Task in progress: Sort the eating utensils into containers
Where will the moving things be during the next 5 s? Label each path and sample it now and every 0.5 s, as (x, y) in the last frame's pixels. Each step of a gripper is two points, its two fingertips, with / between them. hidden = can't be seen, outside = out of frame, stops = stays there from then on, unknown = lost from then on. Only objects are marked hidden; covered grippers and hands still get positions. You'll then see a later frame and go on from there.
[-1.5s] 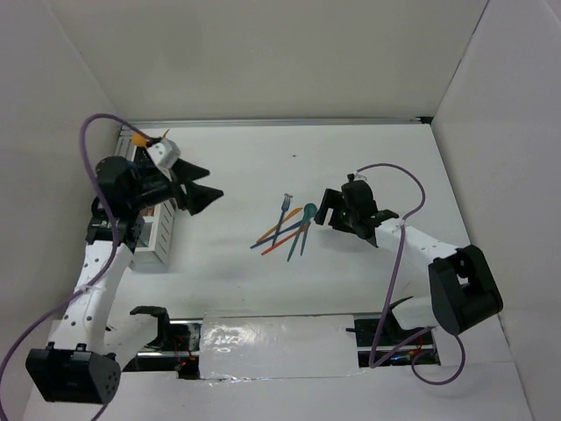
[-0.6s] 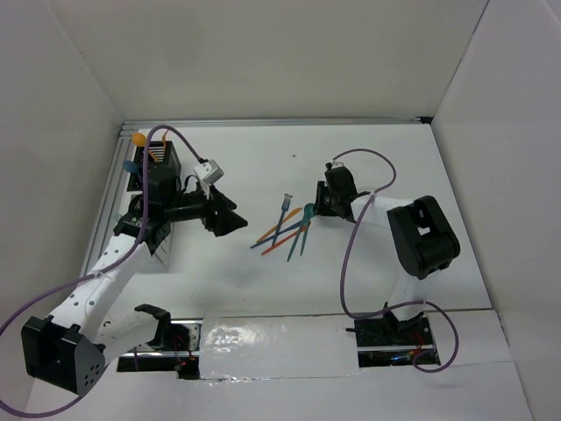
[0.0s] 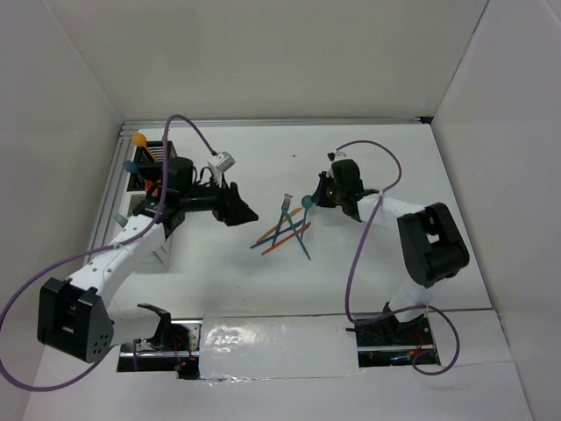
teal spoon: (304, 219) (284, 204) (263, 189) (174, 172) hidden hidden hidden hidden hidden hidden (133, 229)
teal knife: (297, 235) (297, 235) (297, 235) (297, 235) (297, 235) (297, 235) (297, 235) (297, 235) (298, 234) (298, 225) (277, 184)
robot's left gripper: (249, 207)/(259, 216) (282, 202)/(292, 207) (293, 196)/(293, 196) (172, 165)/(172, 165) (110, 218)/(110, 218) (109, 241)/(126, 216) (141, 185)/(173, 176) (199, 190)/(224, 200) (204, 190)/(228, 202) (219, 196)/(239, 208) (253, 198)/(266, 207)
robot's right gripper: (313, 197)/(313, 197) (296, 173)/(296, 173) (295, 173)/(305, 171) (307, 175)/(331, 173) (305, 197)/(329, 198) (303, 201)/(327, 202) (290, 207)/(312, 202) (288, 224)/(301, 218) (283, 222)/(290, 218) (286, 211)/(287, 211) (276, 166)/(276, 166)

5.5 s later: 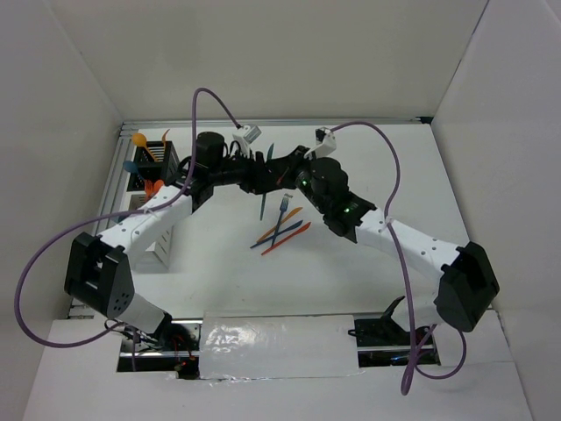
teal knife: (266, 182) (215, 164) (132, 192) (129, 219) (138, 226) hidden hidden hidden (150, 231) hidden hidden
blue fork: (280, 221) (280, 221) (280, 221) (280, 221) (280, 221) (280, 221) (280, 221) (278, 220) (272, 218) (261, 215) (249, 212)
robot's left gripper: (275, 181)/(283, 185) (235, 160)/(236, 161) (134, 186)/(136, 186) (119, 202)/(121, 201) (90, 186)/(125, 175) (168, 174)/(192, 194) (188, 197)/(207, 216) (191, 199)/(210, 217) (205, 197)/(220, 205) (233, 177)/(247, 181) (246, 178)/(248, 179)
robot's right gripper: (268, 162)/(268, 162) (293, 133)/(315, 139) (320, 154)/(342, 160) (320, 166)/(341, 172) (313, 172)/(333, 178) (282, 210)/(300, 211) (274, 209)/(284, 209) (279, 216)/(284, 215) (271, 208)/(271, 208) (246, 194)/(246, 194) (241, 198)/(241, 198)

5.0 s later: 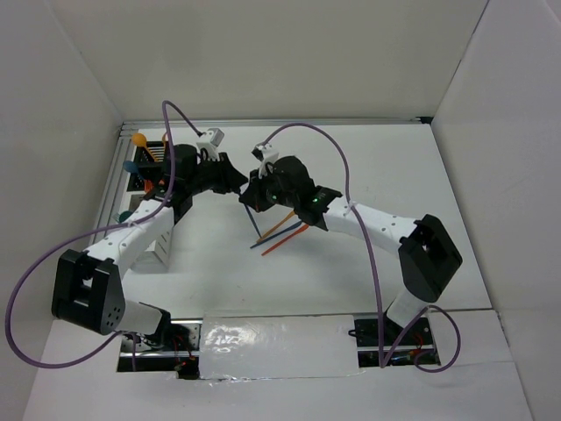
blue fork: (249, 212) (193, 180) (130, 152) (125, 159) (136, 173) (139, 173) hidden (140, 172) stops
red-orange knife: (287, 239) (287, 239) (287, 239) (287, 239) (287, 239) (287, 239) (287, 239) (287, 239) (287, 239) (285, 236) (280, 227)
robot's left gripper: (246, 178)/(248, 179) (197, 151)/(197, 151) (109, 119)/(109, 119) (102, 126)/(102, 126) (114, 137)/(130, 140) (119, 108)/(143, 118) (244, 185)/(251, 201) (283, 231)/(290, 240) (286, 236)/(291, 243) (284, 237)/(288, 242) (288, 236)/(289, 237)
robot's right gripper: (241, 198)/(241, 198) (251, 186)/(276, 179) (272, 190)/(299, 186) (276, 188)/(303, 186) (278, 190)/(305, 190) (287, 205)/(313, 208) (318, 220)/(341, 227) (346, 206)/(367, 218) (357, 207)/(377, 221) stops

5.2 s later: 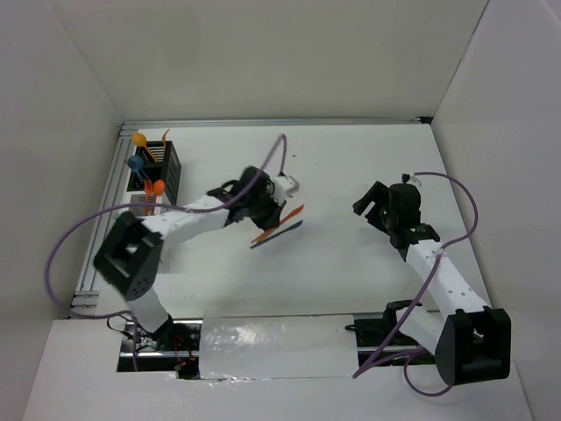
red-orange knife: (278, 224) (176, 142) (146, 177) (152, 191) (154, 198) stops
yellow-orange knife: (280, 225) (280, 225) (280, 225) (280, 225) (280, 225) (280, 225) (280, 225) (280, 225) (280, 224) (241, 180) (179, 113)
robot's left gripper: (277, 223)/(278, 224) (165, 135)/(167, 135) (146, 176)/(148, 176) (135, 177)/(149, 180) (141, 140)/(166, 154) (258, 192)/(267, 207) (271, 210)/(281, 222) (270, 220)/(279, 231) (272, 224)/(275, 228) (265, 213)/(265, 214) (171, 121)/(172, 121)
robot's right gripper: (355, 204)/(375, 217) (349, 189)/(367, 200) (345, 192)/(364, 202) (346, 190)/(365, 199) (347, 189)/(366, 198) (351, 191)/(371, 202) (356, 193)/(376, 204) (356, 196)/(376, 207) (357, 196)/(377, 207) (357, 197)/(377, 208) (354, 188)/(373, 198)

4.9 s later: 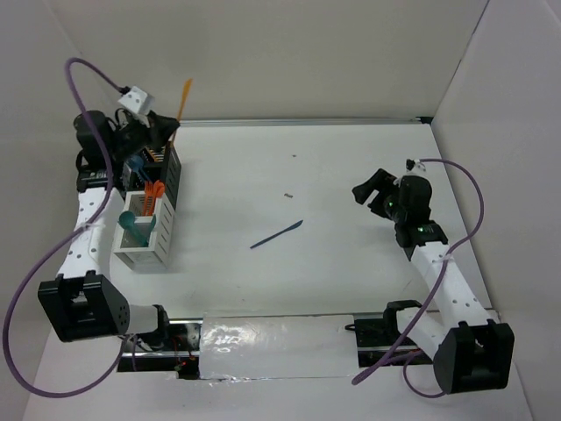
yellow-orange knife: (181, 112) (167, 118) (154, 125) (157, 131) (163, 148) stops
blue knife: (277, 234) (277, 234) (277, 234) (277, 234) (277, 234) (277, 234) (277, 234) (277, 234) (276, 229) (272, 215) (268, 200)
robot's left gripper: (177, 121)/(178, 121) (147, 127)/(148, 128) (153, 126)/(154, 127) (155, 132)/(155, 133) (148, 133)/(157, 141) (205, 95)/(215, 112) (284, 220)/(289, 232) (278, 235)/(283, 244) (271, 232)/(277, 241) (271, 238)/(272, 240) (269, 220)/(269, 220)
robot's right gripper: (354, 189)/(374, 199) (348, 186)/(367, 196) (355, 178)/(375, 187) (358, 179)/(379, 189) (357, 180)/(378, 189) (357, 185)/(377, 196) (361, 193)/(382, 203) (363, 203)/(385, 214) stops

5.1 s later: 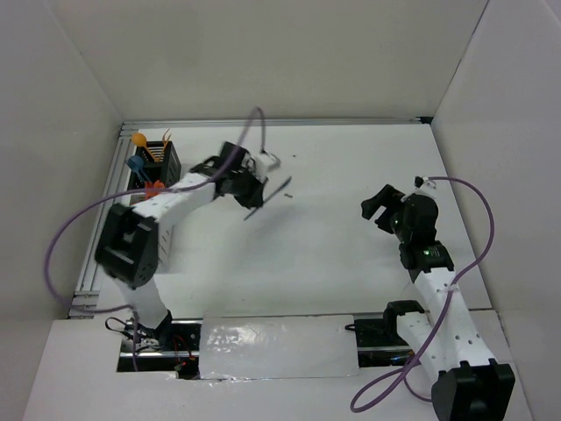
blue knife: (267, 198) (169, 125) (138, 138) (173, 160) (211, 180) (220, 191) stops
robot's left gripper: (262, 204)/(262, 204) (149, 124)/(149, 124) (137, 148)/(137, 148) (145, 161)/(145, 161) (144, 163)/(145, 164) (169, 105)/(182, 119) (164, 146)/(183, 154) (170, 163)/(190, 169) (174, 166)/(192, 171) stops
robot's right gripper: (364, 202)/(385, 213) (356, 187)/(376, 196) (351, 180)/(370, 188) (350, 179)/(369, 187) (350, 179)/(369, 187) (317, 180)/(336, 176) (255, 178)/(256, 155) (234, 197)/(230, 177) (226, 194)/(225, 171) (226, 191)/(226, 173) (228, 190)/(230, 174)

